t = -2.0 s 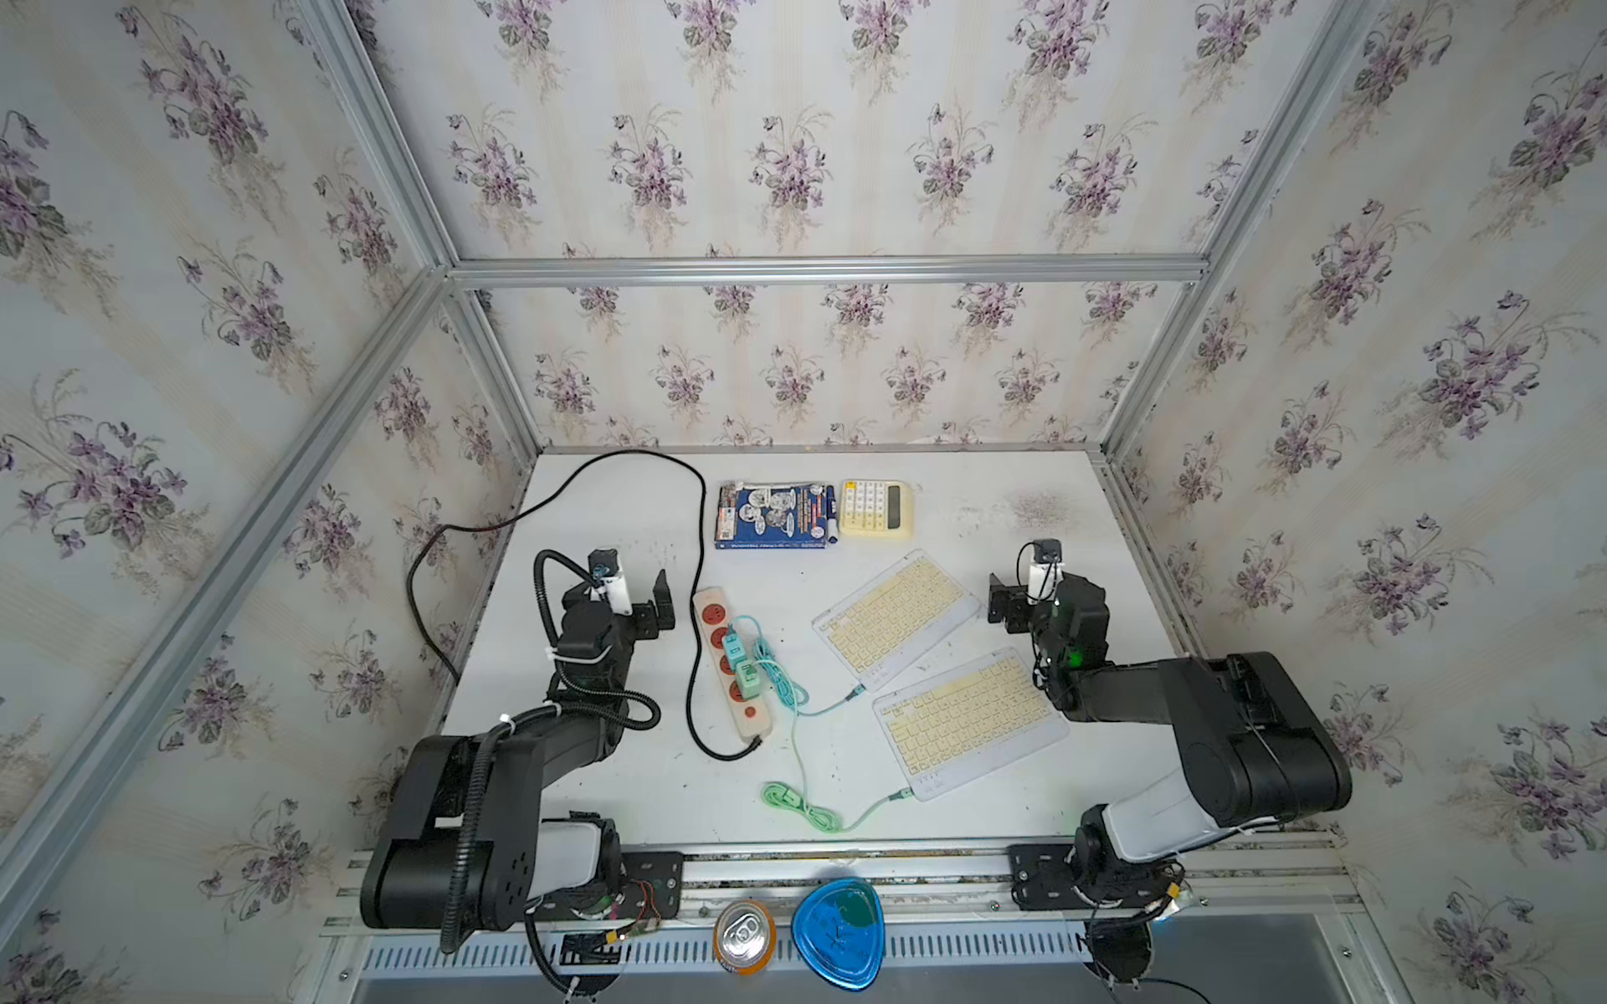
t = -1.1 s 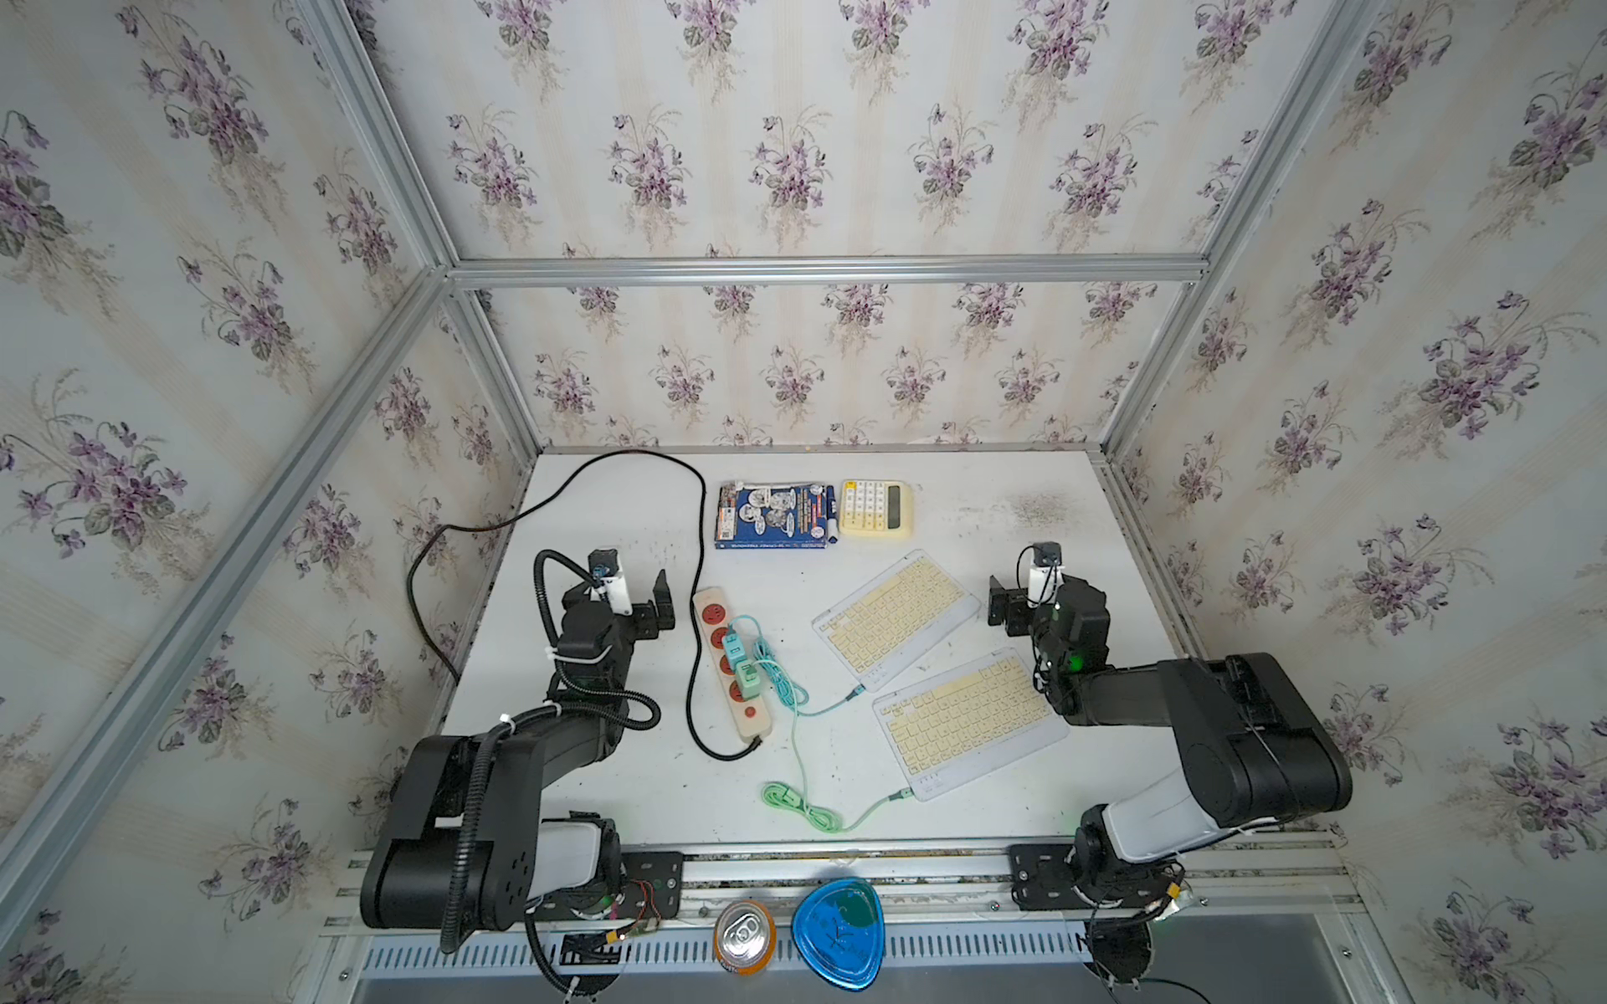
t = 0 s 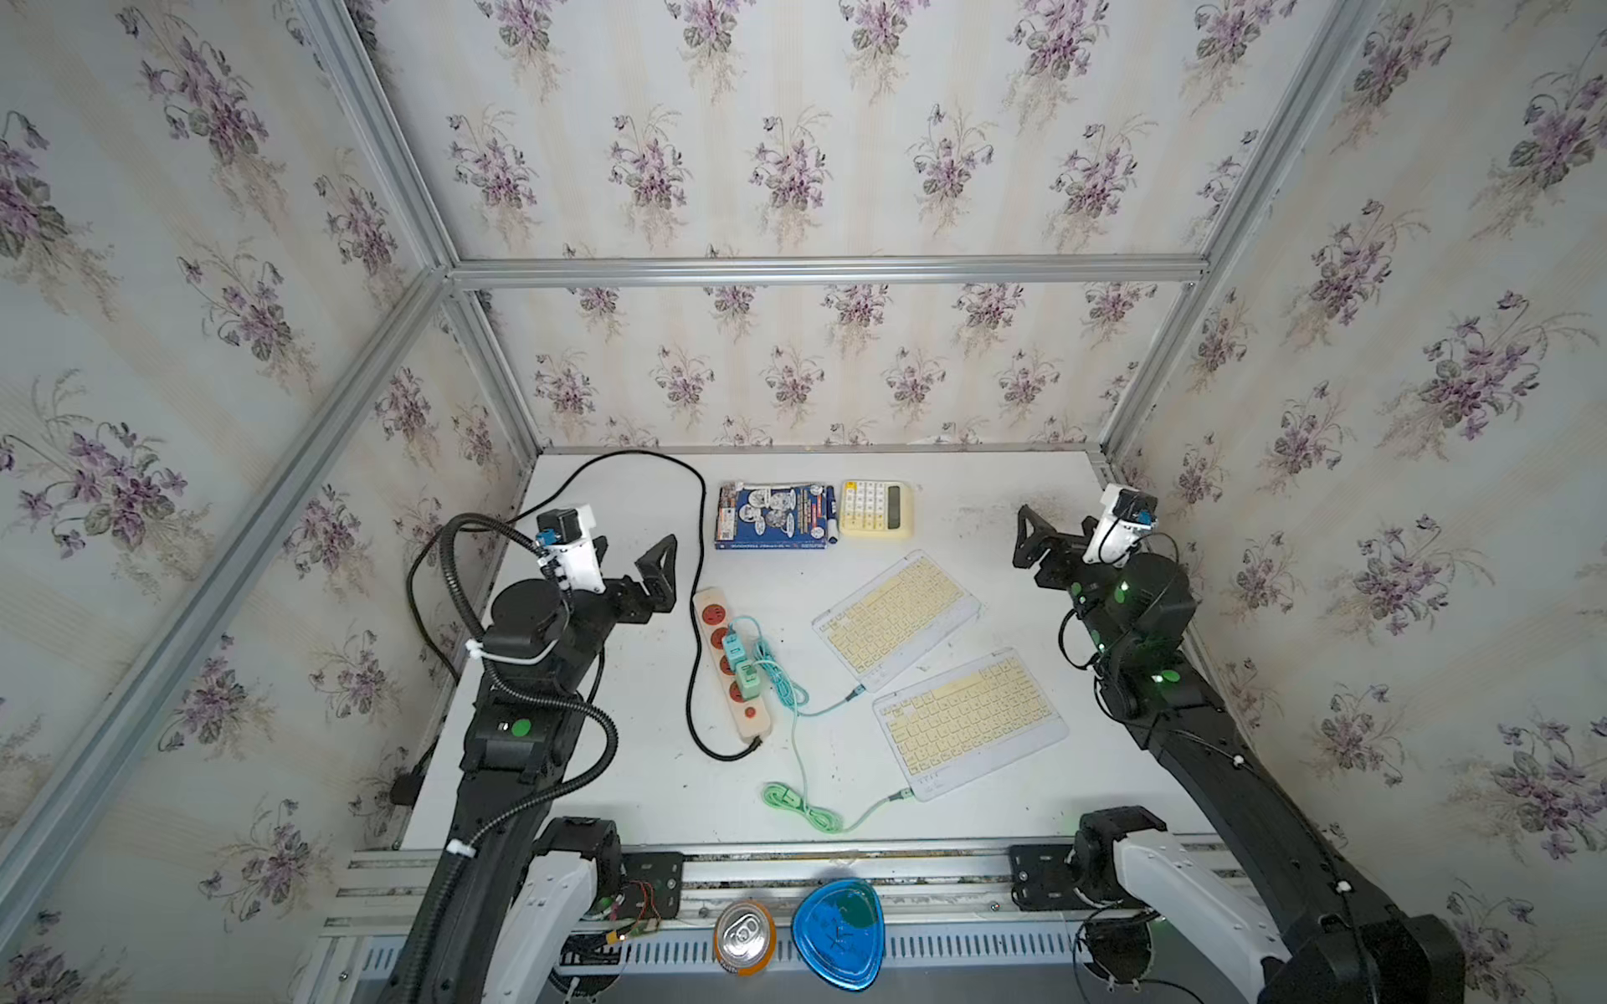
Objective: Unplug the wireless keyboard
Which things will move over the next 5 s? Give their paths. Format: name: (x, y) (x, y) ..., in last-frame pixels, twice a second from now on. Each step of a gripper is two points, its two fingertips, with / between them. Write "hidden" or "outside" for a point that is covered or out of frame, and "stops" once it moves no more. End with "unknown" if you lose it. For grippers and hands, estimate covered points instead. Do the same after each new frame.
white keyboard with yellow keys: (969, 723) (969, 723) (969, 723) (969, 723) (969, 723) (969, 723) (970, 721) (972, 713) (968, 704) (963, 696) (956, 690)
light green charging cable: (808, 788) (808, 788) (808, 788) (808, 788) (808, 788) (808, 788) (809, 787) (811, 783) (820, 778) (829, 774) (837, 770)
robot's left gripper: (608, 539)/(671, 538) (662, 566)/(709, 572) (838, 656)/(873, 712) (862, 722)/(890, 764) (864, 770)/(884, 799) (862, 795)/(877, 822) (866, 794)/(875, 808) (887, 785)/(887, 785) (894, 761)/(894, 762) (891, 738)/(891, 739) (896, 732)/(896, 733)
robot's right gripper: (1021, 510)/(1083, 520) (980, 562)/(1021, 581) (987, 619)/(1026, 660) (1017, 643)/(1056, 695) (1032, 665)/(1068, 724) (1038, 671)/(1074, 731) (1036, 671)/(1071, 731) (1032, 661)/(1069, 720) (1028, 660)/(1064, 721) (1001, 693)/(1032, 756) (982, 684)/(1001, 745)

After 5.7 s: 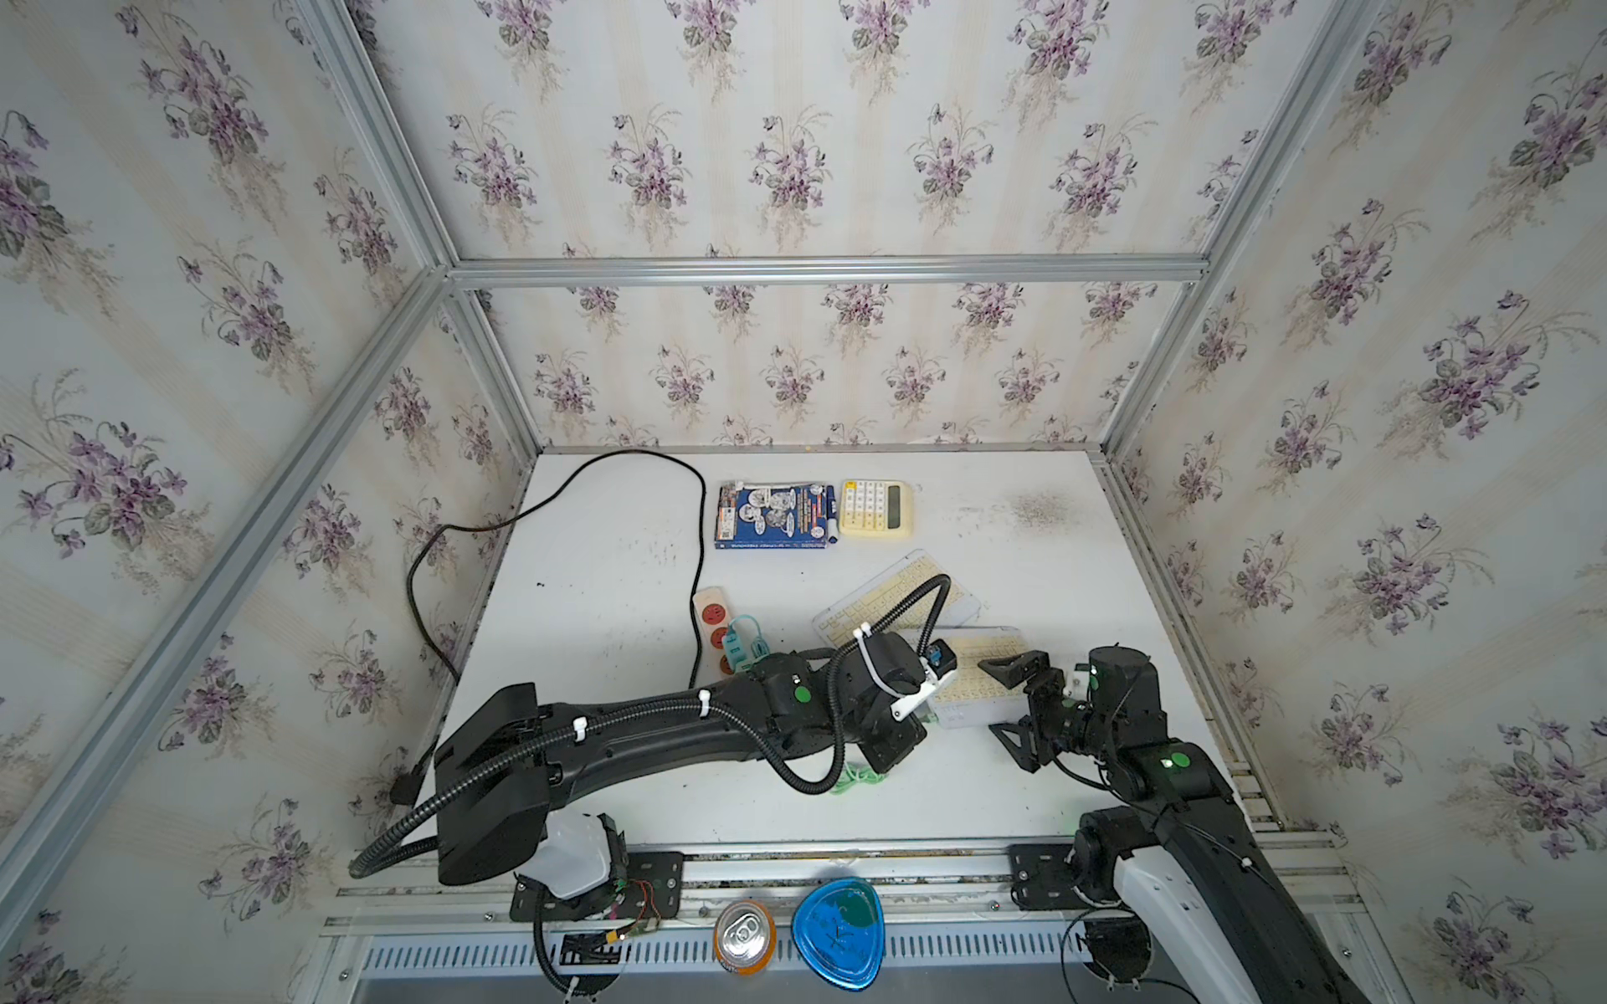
white keyboard with yellow keys: (947, 680) (948, 679) (956, 674) (983, 642) (1018, 579) (1010, 550) (993, 560) (991, 559) (983, 554) (984, 553) (972, 558)
light green charging cable: (849, 766) (854, 761) (861, 758) (871, 745) (890, 716) (897, 712) (886, 726) (879, 730) stops
robot's left gripper: (913, 725)/(913, 725) (929, 725)/(929, 726) (933, 730)/(933, 731) (913, 705)/(946, 752) (854, 678)/(896, 728) (798, 653)/(851, 711) (874, 675)/(909, 728) (889, 670)/(920, 709) (894, 664)/(917, 692) (912, 671)/(921, 682) (912, 675)/(916, 680)
robot's right gripper: (980, 666)/(991, 725) (982, 661)/(984, 716) (983, 664)/(981, 688) (991, 657)/(990, 662) (1018, 578)/(1019, 580) (983, 569)/(985, 568) (992, 576)/(994, 577) (985, 571)/(986, 571) (972, 570)/(972, 570) stops

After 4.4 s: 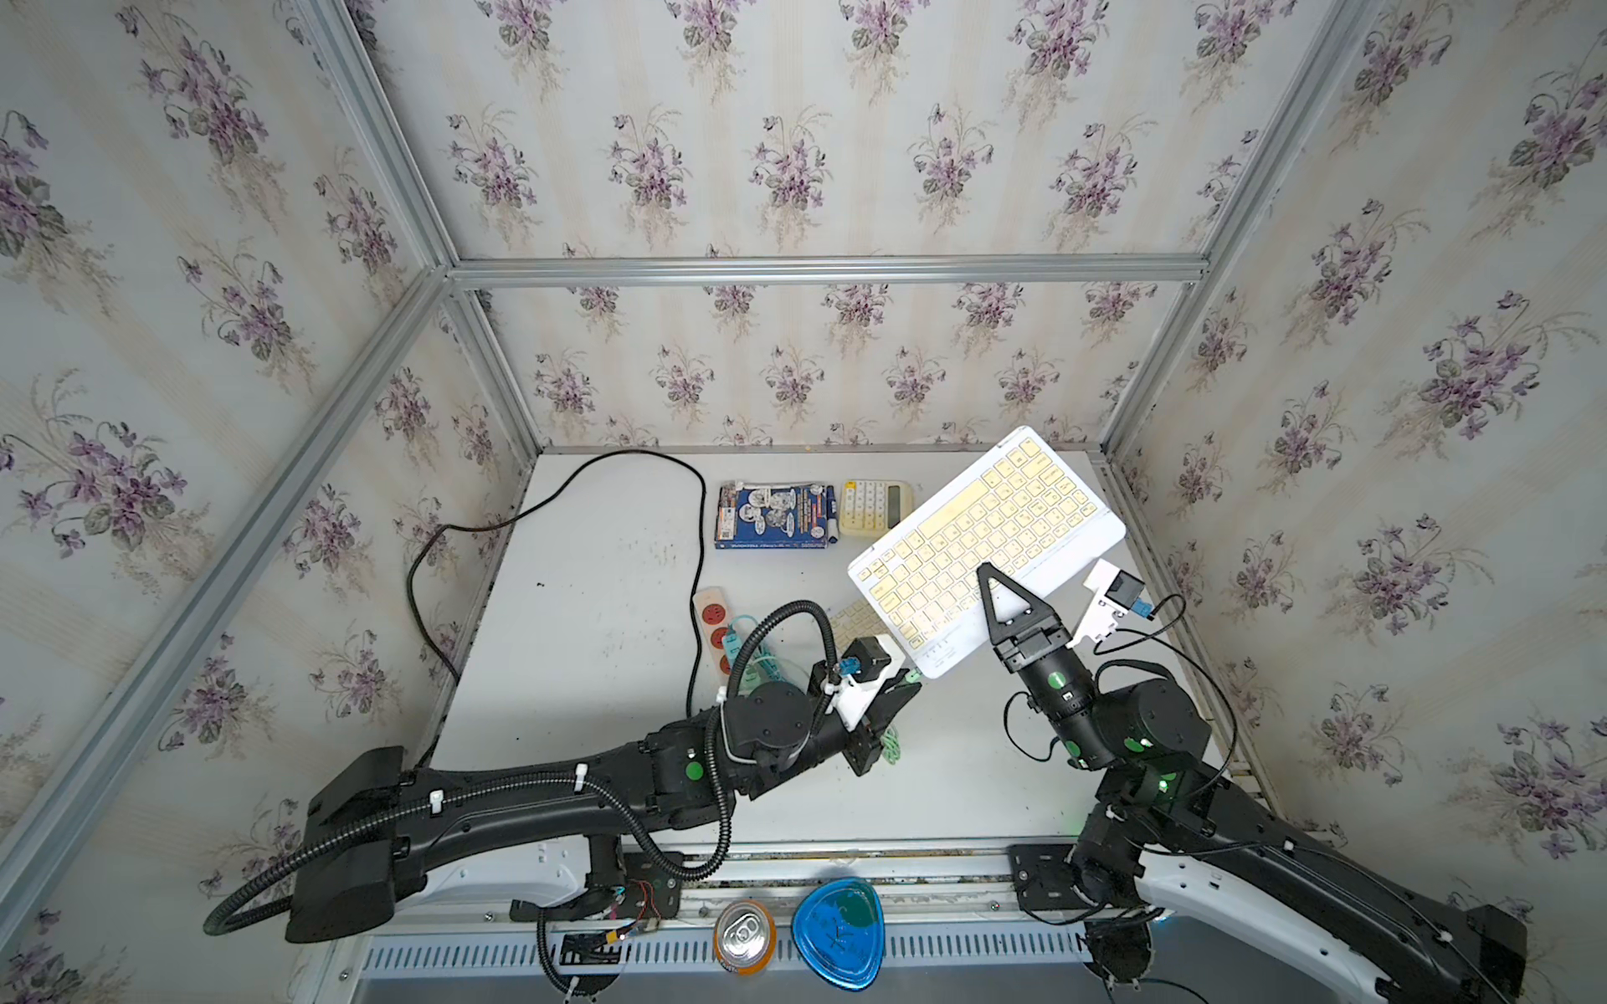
white keyboard with yellow keys: (987, 552) (972, 557) (968, 558) (962, 555) (962, 557) (968, 553) (984, 596) (1002, 651) (1014, 696) (1001, 702) (996, 708)
light green charging cable: (876, 730) (871, 735) (869, 737) (867, 737) (864, 742) (864, 741) (852, 746) (838, 753) (827, 758) (834, 755) (845, 749)
robot's left gripper: (910, 673)/(918, 684) (912, 675)/(915, 679) (908, 679)/(912, 684) (900, 671)/(904, 676) (904, 676)/(907, 681) (901, 680)/(905, 684) (880, 689)/(884, 693) (856, 699)/(859, 704) (858, 695)/(862, 700) (861, 694)/(865, 699) (873, 674)/(876, 678)
robot's right gripper: (977, 569)/(978, 569) (965, 570)/(966, 571) (962, 578)/(963, 578) (950, 564)/(951, 564) (960, 568)/(960, 568) (963, 565)/(964, 566) (986, 581)/(987, 582) (1013, 653)/(1015, 657) (1015, 702)/(1016, 707) (1005, 703)/(1007, 718) (1003, 691)/(1009, 736)

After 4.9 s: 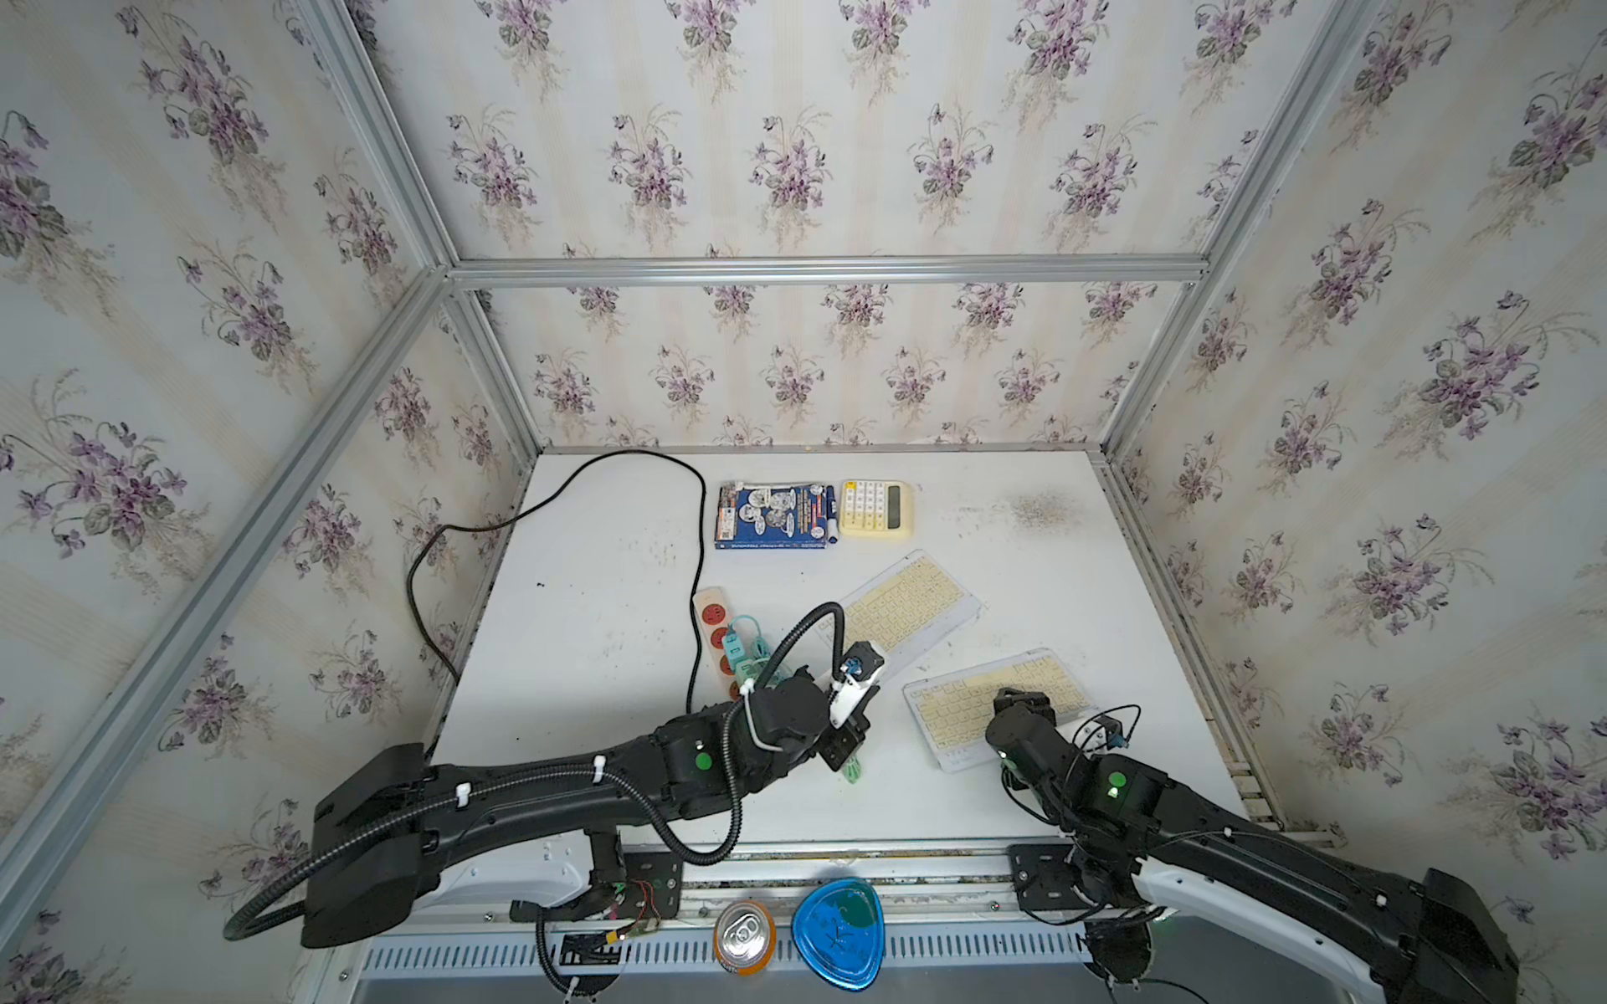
robot's left gripper: (872, 682)/(875, 686) (880, 665)/(884, 669) (887, 664)/(897, 674) (795, 575)/(859, 612) (643, 603)/(704, 590) (659, 610)/(705, 594) (689, 604)/(709, 596) (710, 609)/(725, 602) (719, 618)/(728, 612) (723, 624)/(729, 618) (733, 621)/(737, 617)
robot's right gripper: (1004, 690)/(1010, 735) (997, 702)/(1007, 755) (1004, 689)/(1016, 750) (941, 627)/(971, 639) (788, 706)/(826, 673) (751, 739)/(788, 707) (745, 701)/(776, 684) (733, 701)/(762, 687) (731, 693)/(757, 682) stops

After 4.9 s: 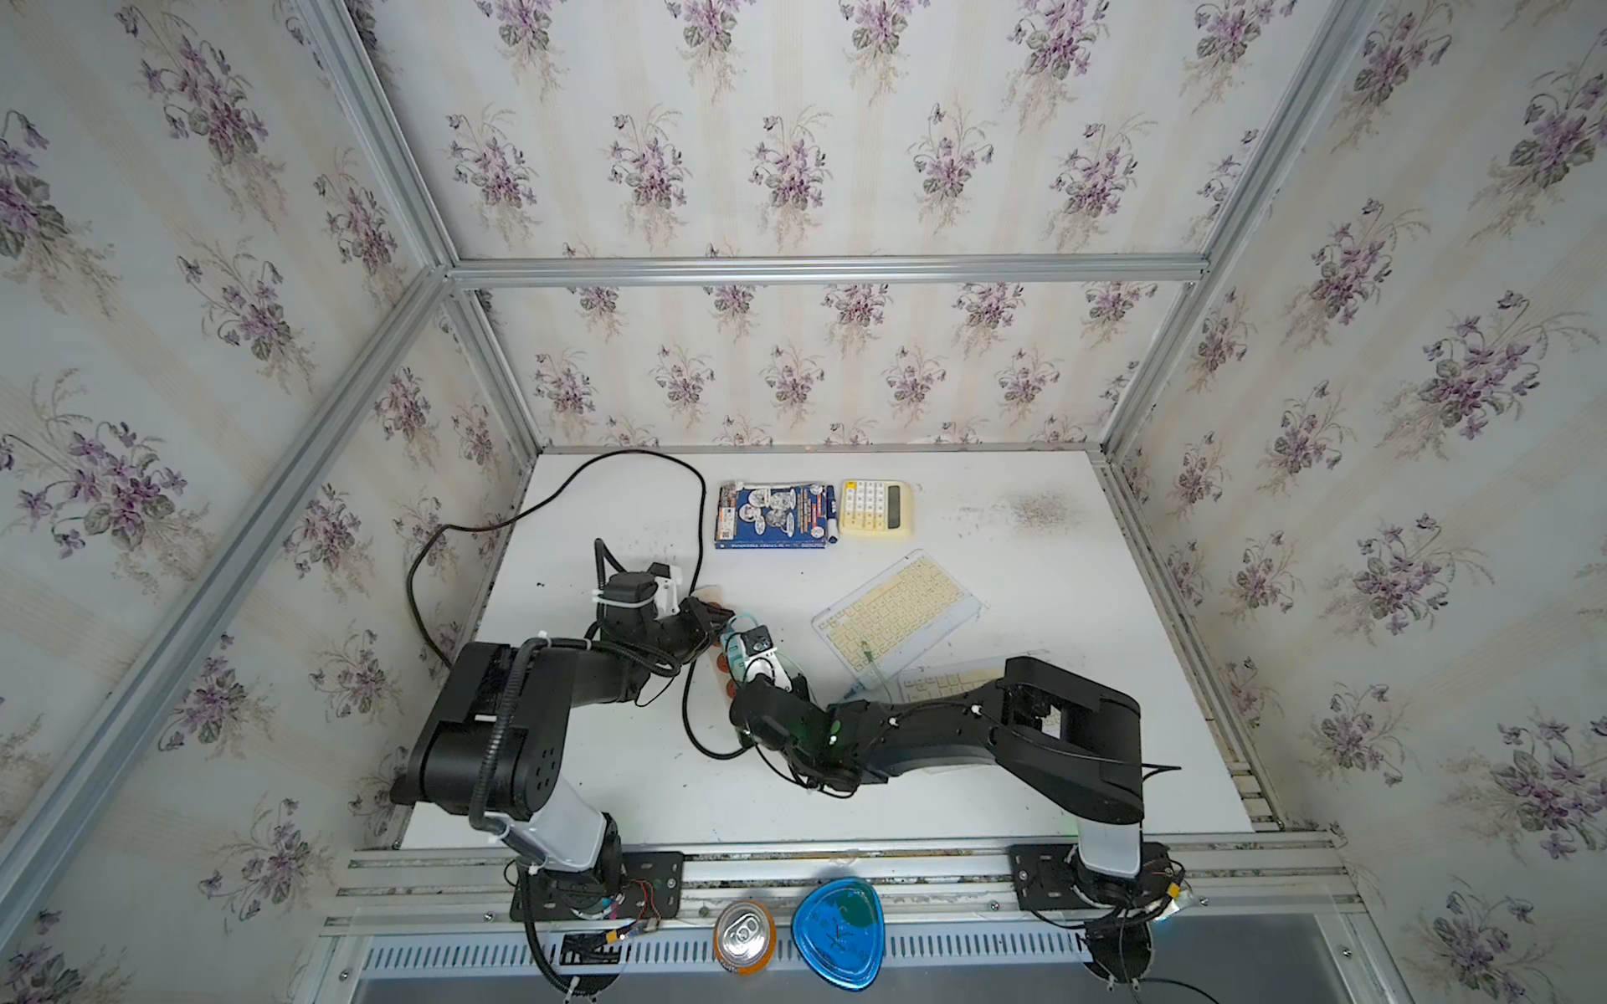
light green charger plug: (746, 680) (746, 680) hidden hidden hidden hidden hidden (736, 675) (764, 667) (813, 657) (834, 668)
robot's right gripper: (735, 686)/(752, 678) (734, 687)/(752, 680) (730, 689)/(748, 681) (728, 687)/(746, 680) (730, 686)/(748, 680) (733, 687)/(751, 681) (731, 688)/(750, 681) (720, 696)/(739, 687) (741, 676)/(759, 669) (804, 666)/(823, 662) (834, 667)/(853, 664)

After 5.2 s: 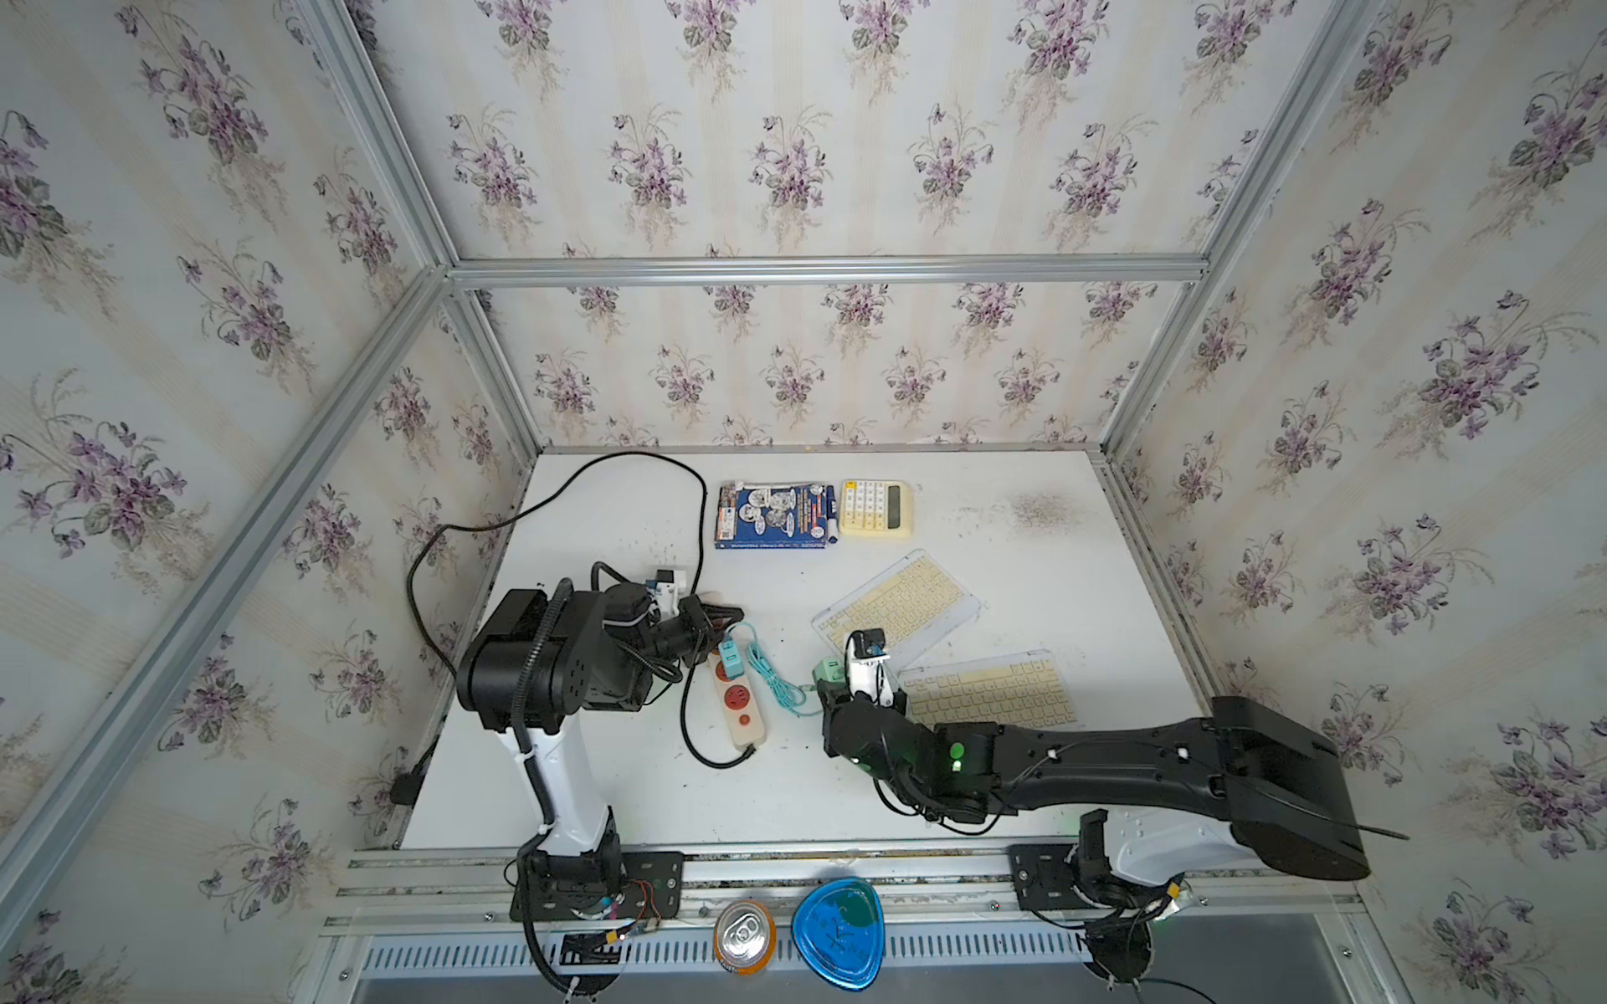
light green charging cable: (861, 713) (880, 715) (884, 719) (884, 720) (885, 720) (886, 720) (882, 722) (881, 725) (882, 729) (864, 734) (841, 740)
light green charger plug: (834, 678) (788, 713) (768, 731) (758, 743) hidden hidden (782, 744) stops
robot's left gripper: (742, 622)/(742, 622) (740, 620)/(740, 619) (731, 618)/(735, 612) (704, 613)/(714, 606) (699, 603)/(713, 598) (695, 604)/(710, 599) (696, 605)/(712, 599) (697, 601)/(713, 596) (728, 594)/(752, 596) (745, 589)/(786, 604) (762, 597)/(802, 618)
robot's right gripper: (819, 685)/(838, 681) (761, 724)/(778, 721) (764, 753)/(780, 753) (740, 757)/(762, 758) (749, 758)/(792, 754) (772, 754)/(817, 750) (742, 755)/(786, 754) (782, 737)/(825, 727) (886, 705)/(920, 703) (864, 743)/(889, 741) (827, 752)/(855, 748)

